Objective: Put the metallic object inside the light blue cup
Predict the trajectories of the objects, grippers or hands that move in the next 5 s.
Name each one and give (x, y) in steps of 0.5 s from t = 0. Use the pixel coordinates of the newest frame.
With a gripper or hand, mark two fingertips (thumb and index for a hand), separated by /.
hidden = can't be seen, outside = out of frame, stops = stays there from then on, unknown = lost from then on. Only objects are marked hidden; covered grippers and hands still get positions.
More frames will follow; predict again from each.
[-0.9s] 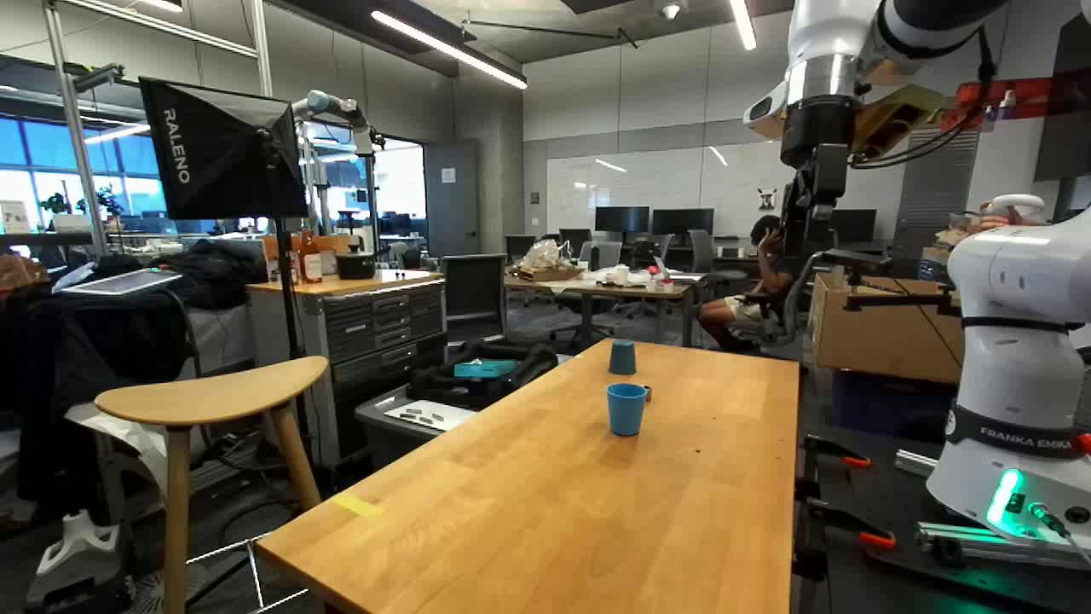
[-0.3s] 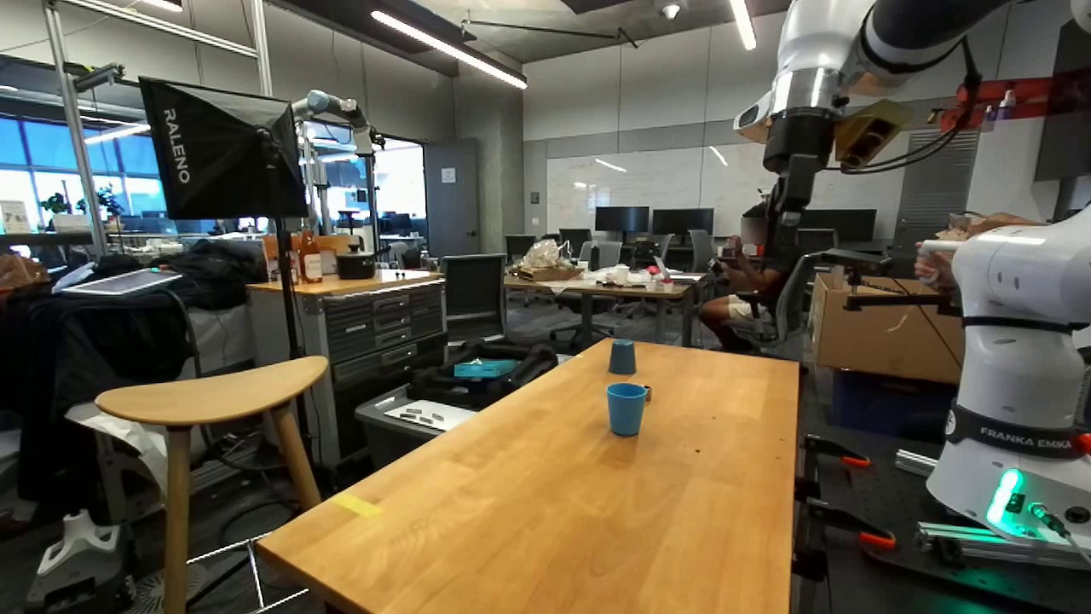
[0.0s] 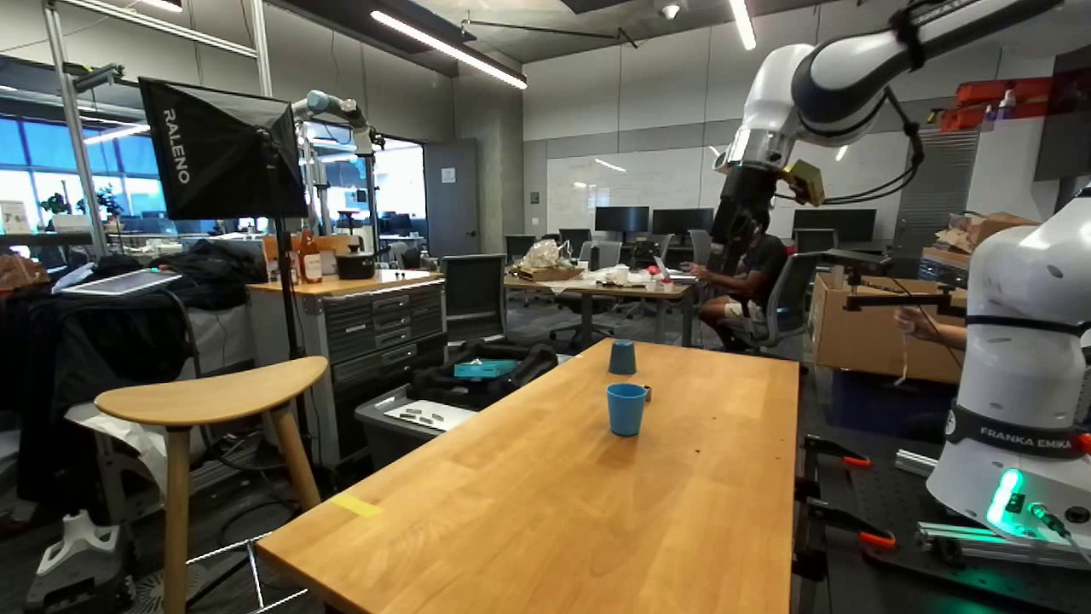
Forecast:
small metallic object: (646, 394) (646, 394) (646, 394) (646, 394) (646, 394) (647, 389) (635, 365) (628, 357) (623, 384) hidden hidden
human hand: (909, 312)/(895, 319) (895, 347)/(880, 352) (869, 353)/(856, 358) (882, 350)/(867, 357) (889, 352)/(873, 358) (900, 325)/(885, 332) (913, 293)/(897, 300) (886, 320)/(871, 327) (877, 324)/(862, 330) (903, 285)/(888, 290) (910, 249)/(895, 256)
gripper: (727, 275)/(714, 269) (709, 322)/(684, 322) (695, 366)/(666, 370) (663, 385)/(634, 390) (657, 396)/(633, 398) (656, 395)/(645, 395) (638, 366)/(628, 364) (637, 364)/(627, 362) (630, 389)/(620, 387) (636, 390)/(614, 388) (642, 340)/(637, 339)

